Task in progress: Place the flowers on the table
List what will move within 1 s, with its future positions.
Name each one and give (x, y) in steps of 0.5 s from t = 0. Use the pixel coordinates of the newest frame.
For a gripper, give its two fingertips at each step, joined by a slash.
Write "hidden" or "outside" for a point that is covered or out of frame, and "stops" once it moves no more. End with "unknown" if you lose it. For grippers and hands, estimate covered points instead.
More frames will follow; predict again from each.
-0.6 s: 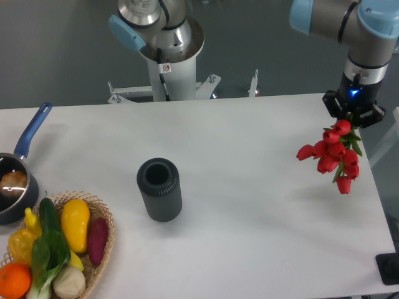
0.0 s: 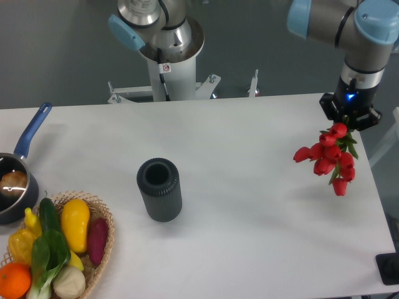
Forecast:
red tulip bouquet: (331, 155) (312, 167) (297, 175)
black robot gripper: (343, 128)/(349, 131) (325, 142)/(330, 145) (310, 140)/(336, 152)

